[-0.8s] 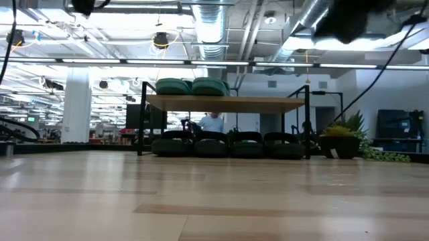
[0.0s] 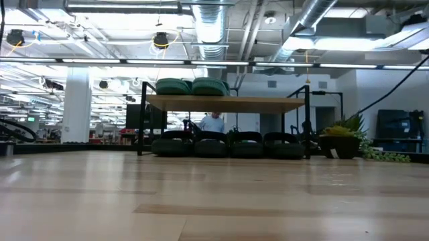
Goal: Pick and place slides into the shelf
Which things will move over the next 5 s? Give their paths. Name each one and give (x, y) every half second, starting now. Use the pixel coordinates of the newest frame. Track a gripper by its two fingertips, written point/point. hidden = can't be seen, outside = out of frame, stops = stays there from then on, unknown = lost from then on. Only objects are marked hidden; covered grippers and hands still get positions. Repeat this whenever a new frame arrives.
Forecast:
robot's left gripper: outside outside outside (125, 11)/(125, 10) (119, 26)/(119, 25) (119, 31)/(119, 30) (120, 39)/(120, 38) (121, 50)/(121, 49) (121, 47)/(121, 47) (124, 41)/(124, 41) (117, 67)/(117, 67)
robot's right gripper: outside outside outside (332, 1)/(332, 1) (337, 18)/(337, 18) (345, 31)/(345, 31) (346, 52)/(346, 52) (343, 55)/(343, 55) (344, 54)/(344, 54) (339, 58)/(339, 58) (339, 66)/(339, 66)

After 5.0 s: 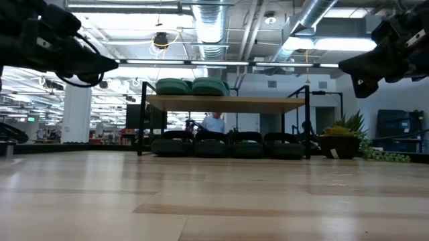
robot's left gripper: (117, 67)/(117, 67) (105, 53)/(104, 53) (103, 51)/(102, 51) stops

